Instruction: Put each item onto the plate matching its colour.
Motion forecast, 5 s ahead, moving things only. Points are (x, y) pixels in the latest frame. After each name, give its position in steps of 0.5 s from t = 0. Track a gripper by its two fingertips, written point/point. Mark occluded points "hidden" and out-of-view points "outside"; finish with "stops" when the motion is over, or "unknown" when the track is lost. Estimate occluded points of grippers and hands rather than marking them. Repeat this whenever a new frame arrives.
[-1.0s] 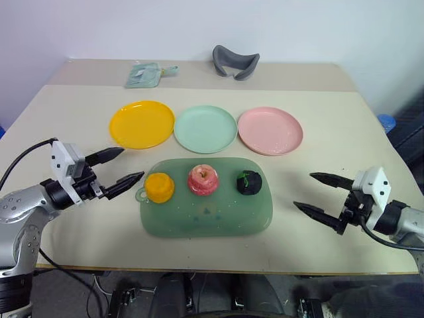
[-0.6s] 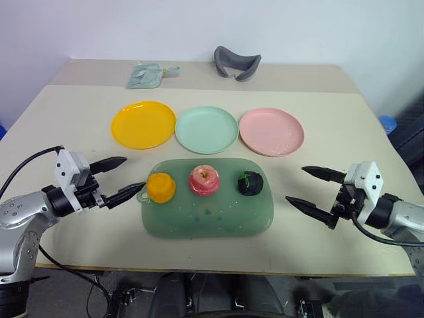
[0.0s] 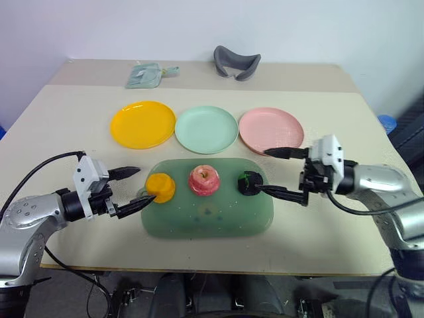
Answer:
yellow-orange fruit: (160, 187) (160, 187) (160, 178) (131, 112) (136, 116) stops
pink-red apple: (203, 180) (203, 180) (203, 180) (203, 180) (203, 180) (200, 180) (199, 181) (201, 181) (224, 158) (247, 136) (263, 122)
left gripper: (140, 169)/(156, 195) (154, 170)/(170, 195) (156, 163)/(170, 176) (121, 105)/(138, 104) (126, 109)/(146, 107) (126, 110)/(157, 112) (146, 139)/(162, 160) (142, 143)/(158, 166) (147, 146)/(162, 171) (153, 148)/(165, 176) (157, 149)/(169, 179)
right gripper: (263, 152)/(254, 185) (238, 148)/(235, 182) (233, 138)/(228, 175) (232, 102)/(217, 133) (230, 99)/(212, 125) (223, 124)/(209, 151) (207, 156)/(197, 181) (202, 165)/(195, 187) (227, 145)/(218, 161) (252, 125)/(241, 134) (273, 116)/(255, 122)

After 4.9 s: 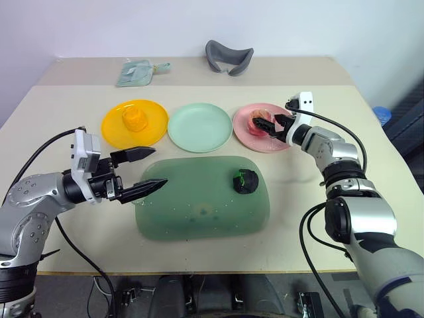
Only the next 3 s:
pink-red apple: (260, 123) (273, 117) stops
dark mangosteen with green leaves: (246, 182) (246, 182) (246, 182) (248, 181) (224, 127) (191, 132) (191, 132)
left gripper: (156, 150)/(168, 180) (161, 146)/(174, 176) (164, 146)/(176, 176) (165, 148)/(177, 177) (161, 144)/(177, 170) (153, 138)/(176, 159) (126, 154)/(151, 174)
right gripper: (270, 114)/(252, 119) (282, 123)/(263, 134) (256, 167)/(246, 184) (242, 171)/(235, 186) (229, 121)/(214, 132) (206, 118)/(186, 133) (277, 142)/(256, 159)

